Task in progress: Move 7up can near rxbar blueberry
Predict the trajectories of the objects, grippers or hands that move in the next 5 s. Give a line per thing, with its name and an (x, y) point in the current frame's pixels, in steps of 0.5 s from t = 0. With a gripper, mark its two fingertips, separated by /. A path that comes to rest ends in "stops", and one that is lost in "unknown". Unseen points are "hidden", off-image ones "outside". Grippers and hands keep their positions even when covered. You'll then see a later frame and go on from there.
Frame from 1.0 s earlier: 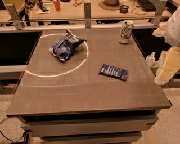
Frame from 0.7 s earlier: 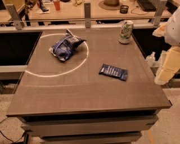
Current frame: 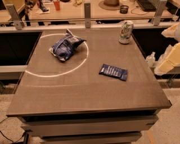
robot gripper: (157, 72)/(163, 33) (157, 64)/(176, 34) (156, 59)/(179, 33) (156, 53)/(179, 29) (154, 50)/(179, 26) (151, 47)/(175, 26) (148, 44)/(170, 25) (143, 42)/(167, 26) (136, 39)/(160, 25) (129, 37)/(151, 26) (123, 37)/(144, 27)

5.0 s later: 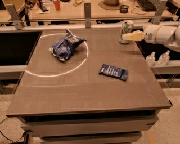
green and white 7up can: (126, 32) (126, 32) (126, 32) (124, 32) (124, 32) (128, 33) (130, 36) (128, 39) (126, 41) (122, 46) (119, 51)
robot gripper: (123, 37)/(144, 27) (120, 38)/(139, 28) (117, 37)/(134, 28) (117, 35)/(125, 29) (117, 33)/(121, 29) (121, 34)/(126, 29) (122, 37)/(127, 32) (121, 40)/(126, 35) (118, 42)/(123, 37) (115, 48)/(119, 42) (112, 53)/(117, 47)

